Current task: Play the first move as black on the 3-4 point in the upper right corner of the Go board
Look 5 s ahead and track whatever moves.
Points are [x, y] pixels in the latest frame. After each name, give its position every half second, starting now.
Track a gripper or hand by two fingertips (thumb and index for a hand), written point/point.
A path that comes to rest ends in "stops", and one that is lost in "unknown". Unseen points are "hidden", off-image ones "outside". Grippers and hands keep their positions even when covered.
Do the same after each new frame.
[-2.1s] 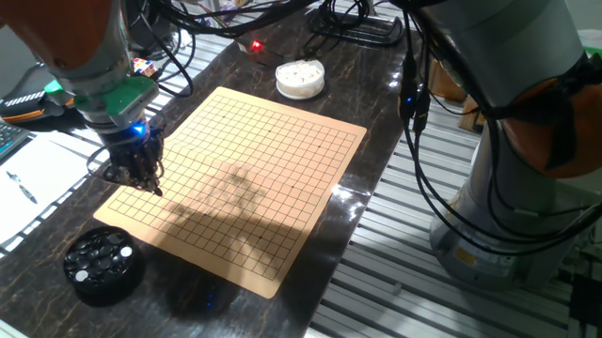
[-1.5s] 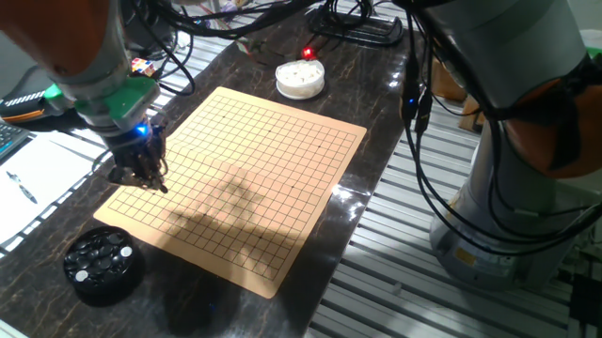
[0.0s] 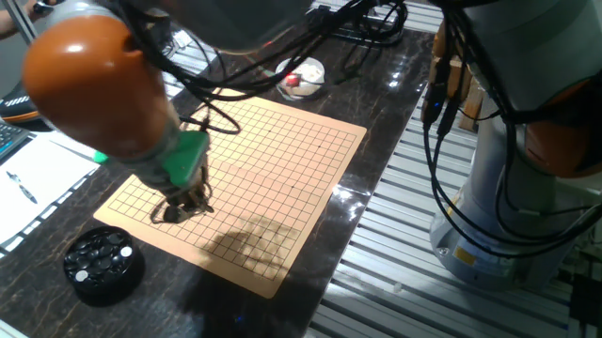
black Go stone: [209, 209] [221, 216] [224, 217] [224, 217] [225, 219] [232, 223] [238, 227] [243, 230] [246, 233] [250, 236] [252, 238]
human hand: [45, 7]/[52, 3] [55, 7]/[63, 3] [58, 6]/[65, 3] [54, 5]/[61, 2] [42, 3]/[49, 0] [43, 3]/[50, 0] [44, 3]/[51, 0] [45, 4]/[53, 1] [48, 6]/[55, 3] [50, 9]/[58, 5] [51, 10]/[59, 7]
gripper: [198, 203]/[198, 203] [213, 210]/[213, 210] [216, 210]/[216, 210] [216, 210]/[216, 210] [216, 211]/[216, 211] [218, 211]/[218, 211] [227, 217]/[227, 217] [236, 222]/[236, 222] [240, 224]/[240, 224] [242, 229]/[242, 229] [243, 231]/[243, 231]

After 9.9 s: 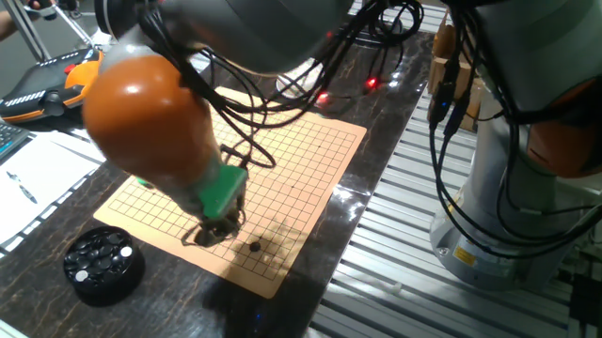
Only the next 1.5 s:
gripper: [234, 228]/[234, 228] [222, 213]/[222, 213] [214, 183]/[214, 183] [220, 166]/[220, 166]

